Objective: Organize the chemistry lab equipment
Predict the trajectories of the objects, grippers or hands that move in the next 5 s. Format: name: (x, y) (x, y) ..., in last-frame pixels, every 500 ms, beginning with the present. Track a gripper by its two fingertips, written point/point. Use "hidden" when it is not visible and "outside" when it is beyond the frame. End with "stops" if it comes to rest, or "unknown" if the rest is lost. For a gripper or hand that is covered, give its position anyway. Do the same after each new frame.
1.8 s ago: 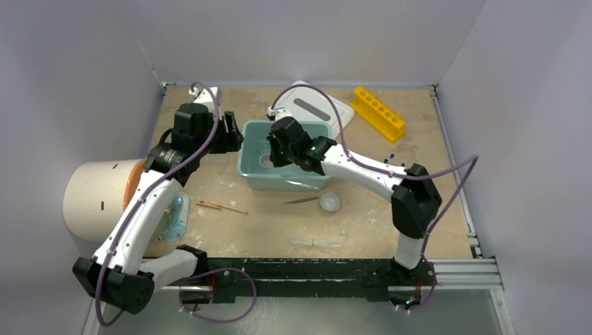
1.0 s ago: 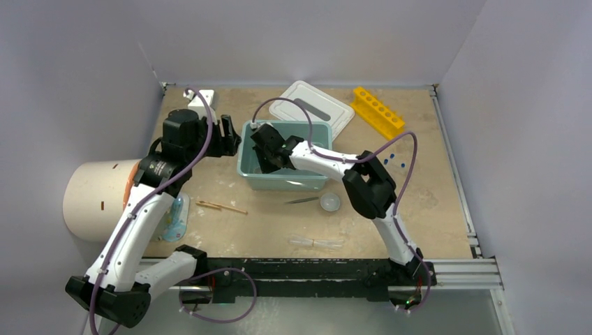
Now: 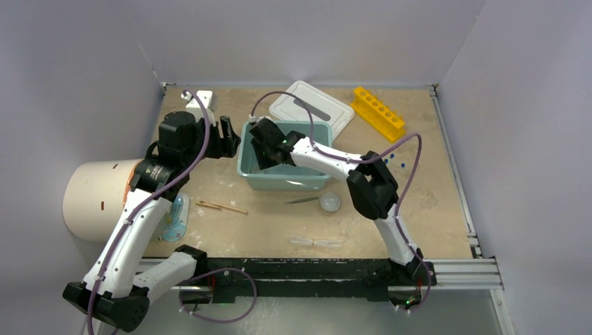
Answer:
small white dish: (329, 202) (329, 202) (329, 202) (329, 202) (329, 202) (329, 202) (329, 202) (329, 200) (317, 206) (290, 197) (290, 171)
robot's left gripper: (220, 136)/(239, 138) (223, 136)/(242, 139) (229, 138)/(247, 141) (233, 139)/(251, 143) stops
robot's right gripper: (261, 164)/(265, 163) (268, 134)/(278, 132) (317, 157)/(329, 156) (337, 208)/(347, 210) (333, 205)/(341, 207) (337, 195)/(343, 198) (335, 201)/(339, 203) (336, 201)/(336, 201) (330, 202)/(330, 202) (297, 191)/(297, 191) (290, 137)/(290, 137)

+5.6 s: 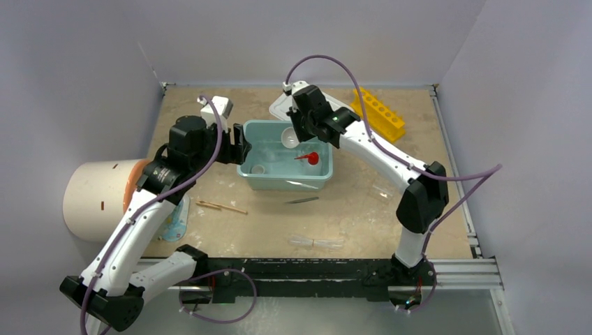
small white dish: (290, 138) (289, 143) (288, 147) (287, 154) (287, 156) (288, 156) stops
robot's left gripper: (230, 140)/(250, 145) (230, 141)/(250, 146) (229, 140)/(250, 146) (230, 142)/(250, 147) (229, 142)/(250, 147) (229, 142)/(250, 147) (228, 143)/(250, 148) (229, 150)/(250, 155) (229, 152)/(250, 155) (225, 154)/(245, 157) (226, 156)/(247, 160)
robot's right gripper: (299, 131)/(299, 131) (296, 137)/(296, 137) (295, 140)/(295, 140) (294, 149)/(294, 149) (293, 150)/(293, 150) (292, 150)/(295, 149) (291, 140)/(296, 139) (302, 125)/(312, 122) (302, 193)/(313, 184) (292, 230)/(302, 220) (297, 243)/(310, 232)

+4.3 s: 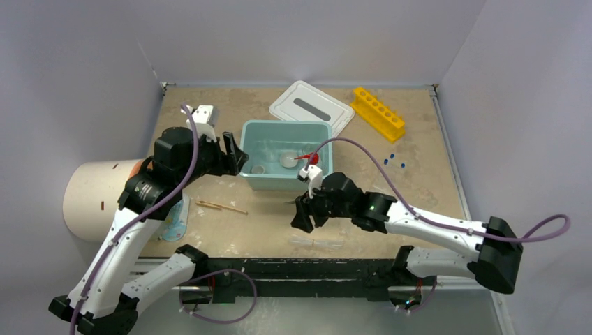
bundle of clear pipettes: (315, 242) hidden hidden hidden (298, 234) (285, 158) (286, 141) (275, 145) (273, 155) (271, 161) (268, 165)
robot's left gripper: (226, 153)/(247, 155) (225, 156)/(246, 159) (227, 158)/(247, 162) (225, 158)/(246, 163) (224, 157)/(245, 162) (224, 155)/(245, 161) (226, 159)/(247, 164) (226, 161)/(248, 165) (227, 161)/(248, 165) (229, 161)/(250, 165) (228, 176)/(247, 169)
robot's right gripper: (292, 223)/(302, 213) (294, 240)/(306, 229) (296, 249)/(309, 237) (297, 244)/(304, 238) (291, 224)/(293, 223) (279, 141)/(281, 141) (275, 112)/(276, 111) (263, 134)/(264, 133) (265, 150)/(266, 150) (265, 157)/(273, 152) (263, 141)/(277, 132)

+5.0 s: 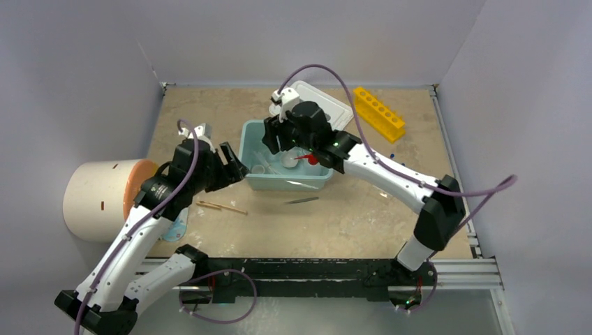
wooden test tube clamp: (221, 206) (221, 206) (221, 206) (221, 206) (221, 206) (221, 205) (220, 198) (225, 185) (241, 160) (255, 140) (257, 142)
robot's left gripper: (228, 177)/(247, 170) (227, 202)/(240, 185) (211, 197)/(222, 180) (210, 207)/(221, 192) (210, 209)/(217, 197) (208, 209)/(212, 203) (209, 208)/(212, 204) (209, 166)/(212, 163) (234, 131)/(238, 130) (256, 125)/(257, 126) (258, 127)/(258, 127)
robot's right gripper: (263, 139)/(278, 131) (278, 139)/(296, 129) (289, 143)/(308, 132) (291, 146)/(310, 135) (291, 149)/(309, 137) (291, 151)/(310, 139) (291, 151)/(310, 139) (293, 149)/(312, 137) (276, 151)/(290, 141) (260, 157)/(266, 148) (254, 158)/(254, 156)

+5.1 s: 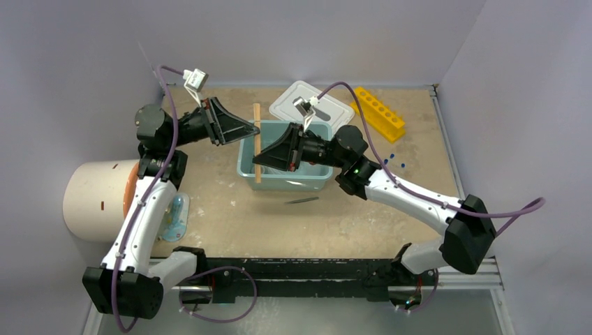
wooden test tube clamp: (257, 143) (261, 143) (270, 136) (277, 144) (271, 160) (276, 173) (275, 173) stops
robot's left gripper: (258, 127)/(258, 128) (259, 127)/(259, 129) (245, 126)/(255, 128) (239, 136)/(252, 137) (237, 140)/(251, 142) (238, 142)/(253, 144) (239, 143)/(255, 145) (235, 141)/(253, 141) (234, 147)/(252, 147) (238, 154)/(250, 153) (240, 153)/(243, 153)
robot's right gripper: (253, 158)/(253, 157) (256, 158)/(256, 158) (270, 145)/(270, 145) (286, 158)/(286, 158) (280, 167)/(280, 167) (278, 167)/(282, 162) (277, 148)/(288, 141) (311, 157)/(330, 151) (315, 170)/(339, 165) (318, 176)/(341, 174) (320, 181)/(341, 181)

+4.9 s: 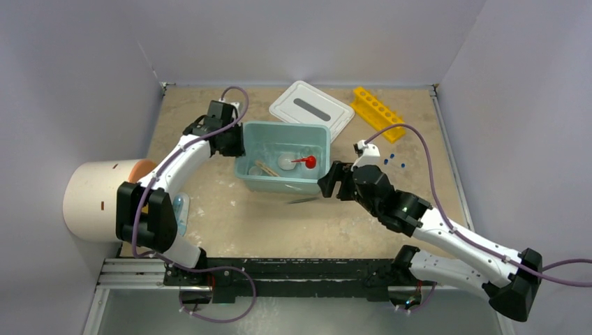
teal plastic bin: (282, 157) (265, 152) (257, 151) (257, 151) (257, 151) (257, 151) (257, 151) (257, 151) (257, 151) (270, 148) (282, 157)
small glass beaker: (255, 171) (239, 171) (232, 171) (232, 171) (232, 171) (232, 171) (232, 171) (232, 171) (232, 171) (245, 170) (257, 173)
small white dish: (287, 162) (269, 157) (260, 155) (260, 155) (260, 155) (260, 155) (260, 155) (260, 155) (260, 155) (270, 152) (287, 161)
bundle of clear pipettes: (265, 166) (249, 164) (240, 163) (240, 163) (240, 163) (240, 163) (240, 163) (240, 163) (240, 163) (254, 160) (267, 165)
wooden test tube clamp: (273, 174) (258, 171) (250, 169) (250, 169) (250, 169) (250, 169) (250, 169) (250, 169) (250, 169) (261, 167) (274, 175)
wash bottle with red spout: (309, 166) (291, 157) (282, 152) (282, 152) (282, 152) (282, 152) (282, 152) (282, 152) (282, 152) (294, 149) (310, 170)
metal tweezers: (302, 200) (302, 200) (302, 200) (302, 200) (302, 200) (302, 200) (301, 200) (298, 202) (298, 208) (299, 194) (311, 191)
robot's left gripper: (240, 153)/(244, 153) (220, 156)/(223, 155) (214, 157)/(217, 156) (209, 158)/(223, 153) (210, 159)/(227, 152) (211, 156)/(228, 148) (211, 156)/(228, 148) (211, 155)/(229, 148) (212, 155)/(230, 148) (226, 155)/(234, 153) (245, 155)/(247, 154)
robot's right gripper: (319, 180)/(341, 180) (322, 190)/(342, 191) (305, 202)/(324, 198) (291, 200)/(307, 185) (289, 208)/(301, 189) (288, 208)/(298, 193) (291, 205)/(300, 195) (286, 205)/(291, 199) (289, 203)/(289, 203) (293, 190)/(293, 190) (302, 183)/(302, 183)

